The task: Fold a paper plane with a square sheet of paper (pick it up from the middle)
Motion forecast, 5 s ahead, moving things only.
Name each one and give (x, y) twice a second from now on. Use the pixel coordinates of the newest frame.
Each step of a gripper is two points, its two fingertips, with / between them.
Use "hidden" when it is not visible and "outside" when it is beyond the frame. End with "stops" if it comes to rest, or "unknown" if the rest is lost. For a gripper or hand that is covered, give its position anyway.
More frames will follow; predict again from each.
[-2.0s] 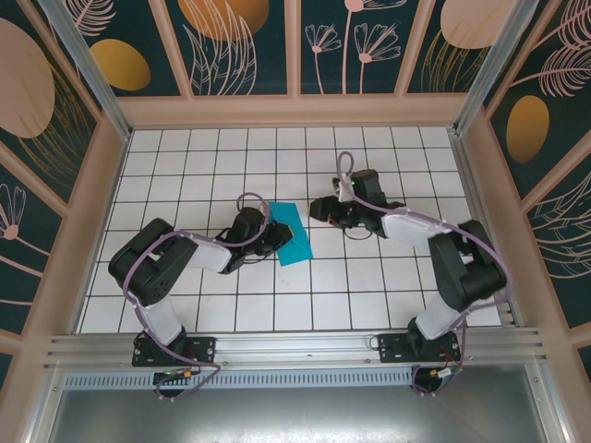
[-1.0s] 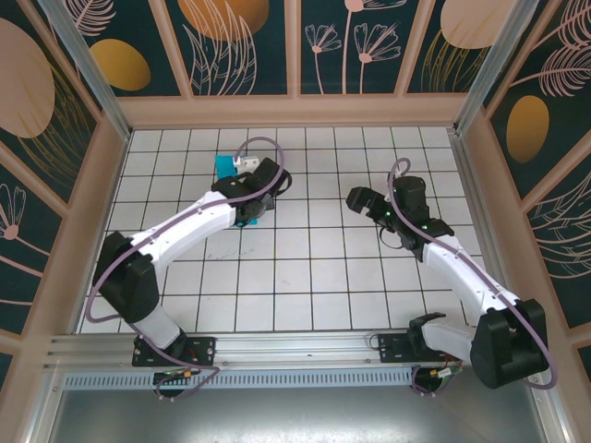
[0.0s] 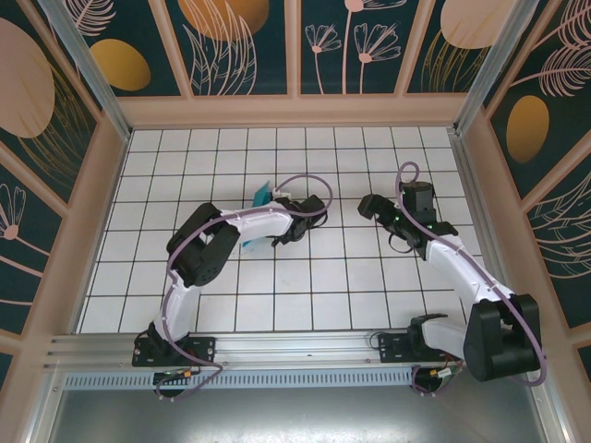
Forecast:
blue and yellow folded paper: (259, 216) (264, 221) (264, 221) (273, 227) (283, 233) (290, 235) (295, 235) stops
robot's left gripper: (261, 223)/(273, 224) (277, 202)/(309, 197) (220, 224)/(247, 209) (199, 236)/(224, 217) (206, 236)/(231, 218) (236, 233)/(250, 224) (281, 245)/(282, 245) (283, 256)/(284, 255) stops
robot's right gripper: (364, 205)/(389, 219) (356, 207)/(376, 218) (287, 217)/(293, 218) (246, 229)/(250, 230) (263, 247)/(266, 247) (282, 244)/(289, 244) (300, 237)/(302, 238) (300, 238)/(302, 238) (306, 239)/(314, 244) (308, 249)/(316, 254) (305, 253)/(312, 257)

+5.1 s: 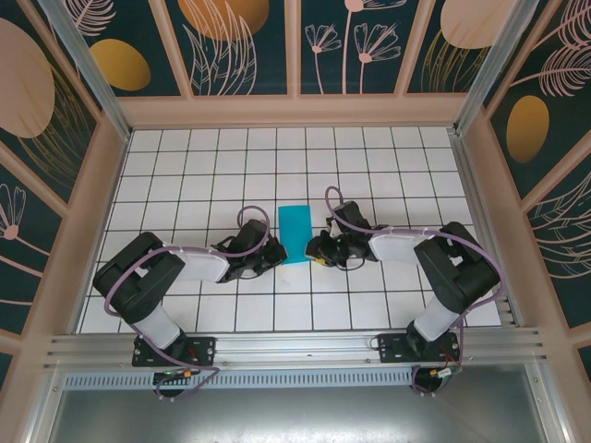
robot's left gripper: (284, 255)/(285, 255) (289, 242)/(289, 241) (288, 235)/(289, 235) (288, 237)/(289, 237) (287, 226)/(287, 226) stops
robot's right gripper: (306, 254)/(312, 257) (313, 258)/(313, 258) (315, 260)/(315, 260) (309, 252)/(309, 252) (300, 244)/(300, 244) (297, 244)/(297, 244) (294, 242)/(294, 242) stops

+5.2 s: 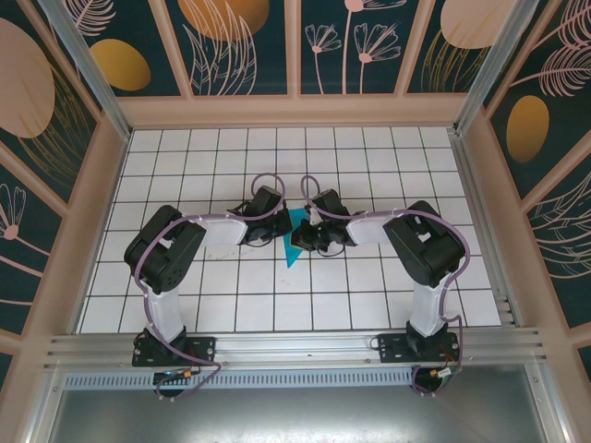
robot's left gripper: (288, 226)/(288, 225) (288, 226)/(288, 225) (264, 217)/(267, 215) (273, 226)/(273, 226) (284, 238)/(284, 237) stops
robot's right gripper: (291, 243)/(292, 243) (291, 243)/(292, 243) (285, 240)/(292, 243) (291, 242)/(291, 242) (291, 242)/(291, 242) (291, 242)/(291, 242) (298, 235)/(299, 235) (303, 236)/(303, 236) (308, 233)/(308, 233) (305, 236)/(305, 236) (327, 219)/(327, 219)

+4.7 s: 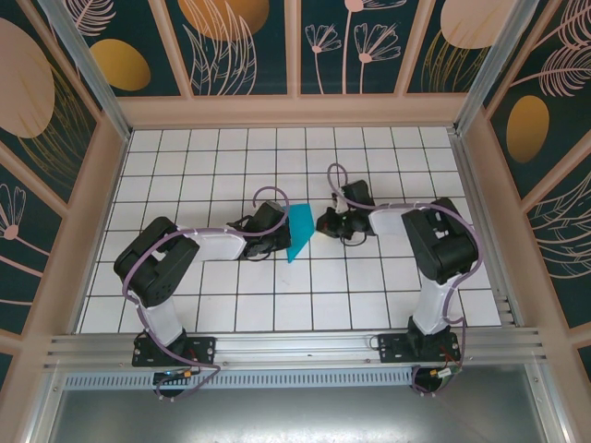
robot's left gripper: (284, 239)/(284, 239) (284, 238)/(285, 238) (284, 238)/(285, 238) (283, 229)/(290, 226) (300, 243)/(301, 243) (297, 247)/(298, 247) (295, 251)/(296, 251) (291, 256)/(292, 255) (287, 261)/(287, 261) (284, 254)/(285, 254) (296, 249)/(296, 248)
robot's right gripper: (317, 229)/(317, 229) (313, 226)/(313, 226) (306, 237)/(307, 237) stops

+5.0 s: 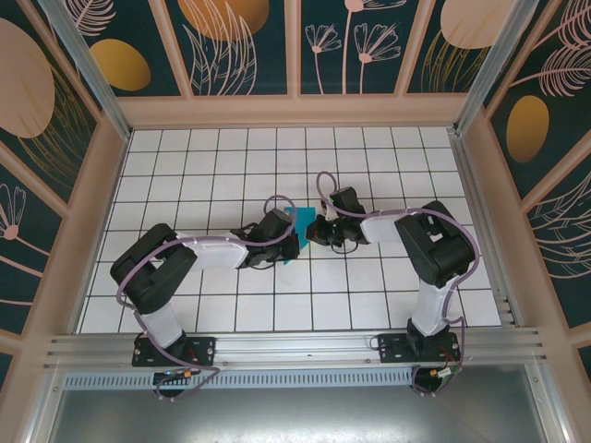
blue and yellow folded paper: (298, 230) (298, 230) (298, 230) (300, 230) (302, 230) (304, 230) (304, 229) (304, 229) (318, 223) (326, 219) (320, 222)
robot's left gripper: (296, 249)/(296, 249) (293, 255)/(294, 255) (283, 263)/(284, 263) (291, 255)/(291, 255) (289, 257)/(289, 257) (289, 257)/(290, 257) (287, 251)/(288, 251) (286, 254)/(287, 254) (287, 254)/(287, 254) (291, 247)/(291, 247) (300, 238)/(301, 237)
robot's right gripper: (307, 238)/(307, 238) (307, 238)/(307, 238) (307, 238)/(307, 238) (308, 237)/(308, 237) (311, 238)/(312, 238) (303, 244)/(303, 244) (303, 244)/(303, 244) (297, 245)/(298, 245) (311, 240)/(311, 240) (330, 224)/(330, 224) (320, 232)/(320, 232)

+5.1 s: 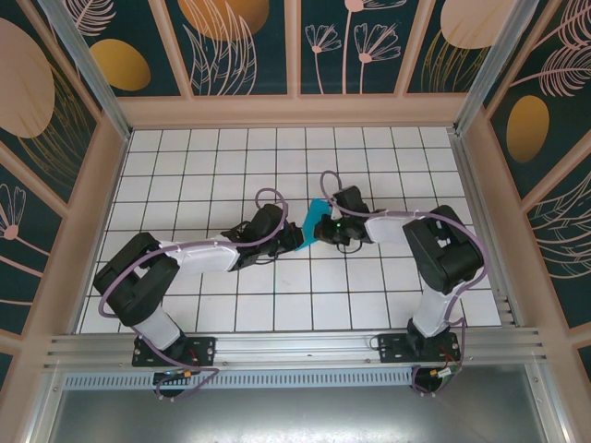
blue and yellow folded paper: (319, 222) (307, 231) (305, 232) (305, 232) (305, 234) (306, 234) (306, 234) (306, 234) (306, 233) (306, 232) (314, 224)
robot's left gripper: (300, 237)/(301, 237) (297, 247)/(297, 247) (293, 253)/(294, 253) (292, 254)/(293, 254) (293, 236)/(297, 235) (292, 239)/(292, 239) (291, 240)/(291, 240) (291, 240)/(291, 240) (291, 241)/(291, 240) (292, 228)/(295, 227) (283, 231)/(294, 230)
robot's right gripper: (315, 235)/(316, 235) (304, 246)/(304, 246) (306, 245)/(306, 245) (329, 228)/(329, 228) (318, 228)/(327, 234) (316, 234)/(325, 241) (314, 239)/(322, 245) (312, 237)/(318, 242) (307, 236)/(311, 240) (309, 241)/(310, 241) (314, 230)/(315, 230)

